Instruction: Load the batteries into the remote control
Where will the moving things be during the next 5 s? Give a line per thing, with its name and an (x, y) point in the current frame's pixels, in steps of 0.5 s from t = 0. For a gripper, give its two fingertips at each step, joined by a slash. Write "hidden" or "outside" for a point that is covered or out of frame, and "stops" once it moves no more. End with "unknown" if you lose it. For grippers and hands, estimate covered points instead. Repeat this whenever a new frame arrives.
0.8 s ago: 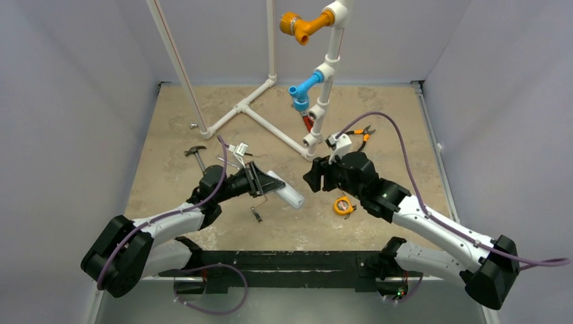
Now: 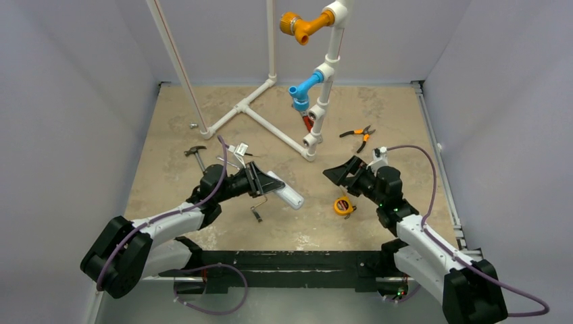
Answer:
white remote control: (286, 189) (286, 188) (285, 187) (285, 186) (286, 187) (285, 188) (286, 187) (285, 185) (285, 181) (287, 170) (287, 168)
robot's left gripper: (282, 184)/(284, 183) (282, 182)/(284, 181) (282, 180)/(284, 179) (282, 180)/(284, 180) (282, 181)/(284, 181) (282, 182)/(284, 181) (282, 181)/(284, 181) (283, 179)/(285, 179) (283, 175)/(285, 174) (286, 163)/(287, 163) (286, 160)/(287, 160)
robot's right gripper: (324, 171)/(338, 179) (318, 169)/(334, 172) (302, 179)/(314, 176) (294, 190)/(301, 186) (292, 188)/(297, 186) (291, 187)/(294, 186) (292, 187)/(301, 183) (292, 193)/(296, 190) (291, 192)/(296, 188) (292, 179)/(293, 177) (293, 179)/(293, 177)

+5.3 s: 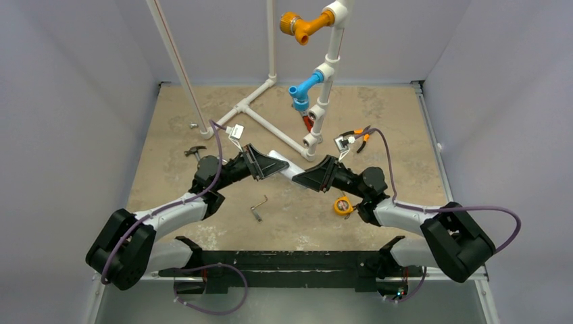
white remote control: (287, 167) (287, 167) (288, 168) (299, 167) (298, 183) (295, 193) (293, 198) stops
robot's left gripper: (287, 162)/(288, 162) (287, 162)/(288, 162) (287, 163)/(288, 164) (279, 167)/(287, 168) (266, 167)/(280, 167) (265, 169)/(280, 168) (264, 168)/(279, 168) (264, 168)/(278, 167) (264, 168)/(278, 167) (260, 169)/(276, 167) (240, 176)/(260, 173)
robot's right gripper: (293, 177)/(293, 175) (293, 176)/(293, 175) (293, 177)/(293, 176) (301, 173)/(304, 172) (300, 197)/(304, 193) (300, 199)/(304, 194) (296, 202)/(299, 197) (293, 206)/(298, 198) (283, 214)/(293, 197) (299, 189)/(314, 180) (338, 160)/(355, 164)

